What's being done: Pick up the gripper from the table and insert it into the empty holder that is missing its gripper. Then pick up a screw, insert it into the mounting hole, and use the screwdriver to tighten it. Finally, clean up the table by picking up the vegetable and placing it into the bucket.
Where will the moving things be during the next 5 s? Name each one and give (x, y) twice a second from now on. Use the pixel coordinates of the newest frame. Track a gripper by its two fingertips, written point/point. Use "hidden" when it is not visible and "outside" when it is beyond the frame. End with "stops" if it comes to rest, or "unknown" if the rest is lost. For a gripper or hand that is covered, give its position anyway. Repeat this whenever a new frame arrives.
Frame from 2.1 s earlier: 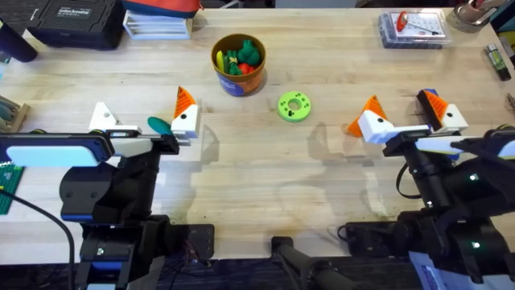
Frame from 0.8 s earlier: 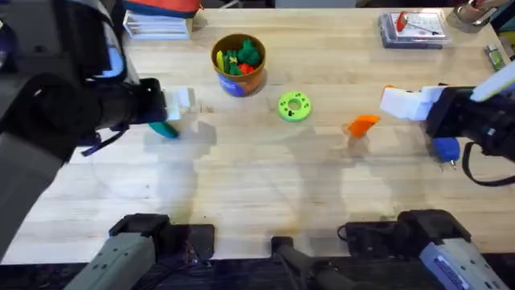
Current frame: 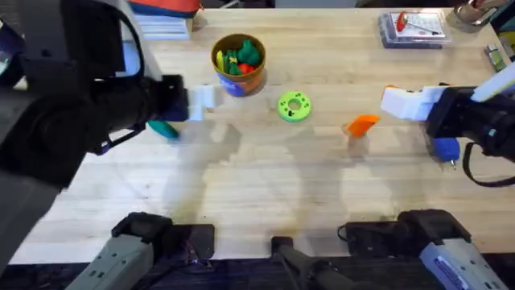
left gripper: (157, 81)/(208, 85) (181, 58)/(257, 70) (173, 71)/(252, 91) (165, 84)/(246, 111) (170, 88)/(247, 116) (184, 98)/(252, 131) (195, 104)/(258, 141) (200, 108)/(261, 145) (208, 113)/(265, 154) (213, 116)/(267, 161) (213, 117)/(267, 161)
right gripper: (387, 86)/(440, 84) (387, 86)/(440, 84) (387, 86)/(440, 84) (387, 86)/(440, 84) (387, 86)/(440, 84) (387, 86)/(440, 84) (387, 86)/(440, 84) (387, 86)/(440, 84) (387, 87)/(440, 84) (378, 97)/(427, 92) (356, 122)/(394, 112)

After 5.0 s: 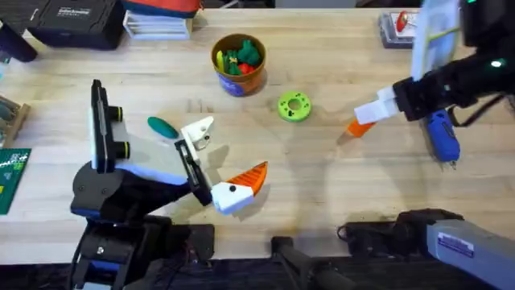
orange gripper finger: (362, 126) (361, 126) (361, 126) (348, 110) (323, 87) (257, 115) (235, 131) (230, 130) (219, 128) (208, 127) (205, 125)
left gripper: (213, 117)/(267, 161) (213, 117)/(267, 161) (213, 117)/(267, 161) (213, 117)/(267, 161) (213, 117)/(267, 161) (213, 117)/(267, 161) (213, 117)/(267, 161) (212, 117)/(267, 161) (208, 115)/(264, 155) (204, 113)/(262, 150) (200, 111)/(258, 144)
right gripper: (356, 122)/(394, 112) (358, 124)/(381, 117) (359, 127)/(369, 121) (348, 111)/(353, 110) (327, 87)/(329, 91) (262, 111)/(266, 122) (241, 125)/(246, 137) (238, 122)/(244, 136) (225, 120)/(231, 135) (212, 118)/(219, 133) (206, 115)/(214, 131)

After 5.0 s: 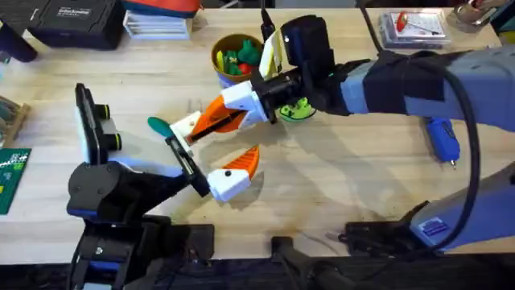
orange gripper finger: (205, 125) (204, 123) (202, 122) (208, 125) (216, 130) stops
left gripper: (200, 111)/(258, 144) (199, 110)/(257, 143) (196, 110)/(256, 140) (230, 116)/(260, 147) (241, 124)/(266, 160) stops
right gripper: (206, 115)/(214, 131) (204, 112)/(212, 129) (200, 110)/(210, 126) (198, 109)/(215, 125) (201, 96)/(229, 115) (244, 69)/(261, 93) (265, 90)/(286, 100) (276, 102)/(296, 104) (280, 107)/(297, 107) (284, 113)/(298, 109) (287, 115)/(296, 110)

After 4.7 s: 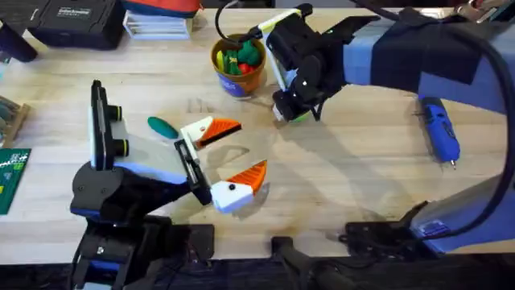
right gripper: (286, 115)/(298, 110) (288, 115)/(295, 111) (290, 115)/(294, 111) (291, 115)/(295, 112) (290, 102)/(294, 99) (272, 72)/(276, 70) (218, 108)/(222, 106) (211, 116)/(215, 113) (203, 123)/(207, 120) (198, 121)/(204, 112) (194, 113)/(203, 94)

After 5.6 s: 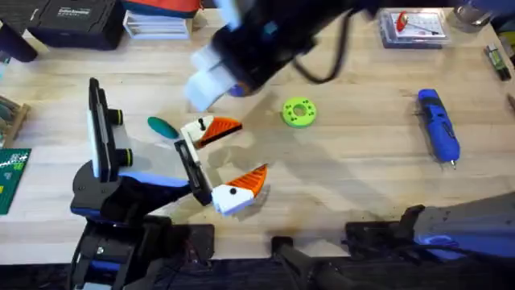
orange gripper finger: (217, 129) (217, 129) (217, 129) (219, 131) (225, 139) (231, 147) stops
small black screw: (202, 124) (202, 124) (202, 124) (203, 126) (208, 137) (213, 148) stops
left gripper: (242, 125)/(267, 164) (242, 125)/(267, 164) (243, 125)/(267, 164) (244, 126)/(266, 163) (250, 135)/(261, 154) (255, 143)/(256, 145) stops
right gripper: (189, 102)/(201, 72) (224, 127)/(237, 90) (258, 152)/(274, 108) (288, 169)/(307, 121) (302, 153)/(326, 111) (315, 138)/(346, 101) (418, 98)/(447, 93) (422, 109)/(455, 101) (402, 118)/(439, 108) (400, 118)/(437, 107) (414, 110)/(430, 106)

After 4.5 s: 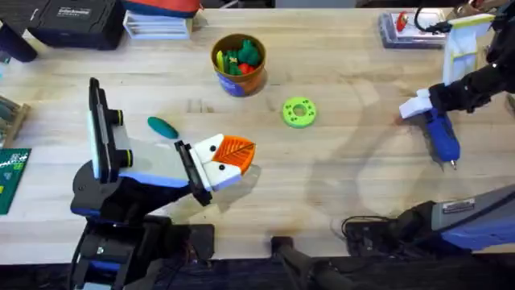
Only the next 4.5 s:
blue electric screwdriver: (439, 127) (435, 128) (461, 103) (488, 78) (436, 66) (364, 57) (292, 48) (235, 63) (224, 69) (219, 76)
right gripper: (400, 118)/(437, 107) (414, 110)/(430, 106) (454, 79)/(469, 80) (493, 48)/(507, 54) (440, 33)/(460, 35) (364, 23)/(392, 19) (289, 12)/(323, 3) (214, 47)/(256, 21) (203, 56)/(245, 29) (198, 63)/(237, 35)

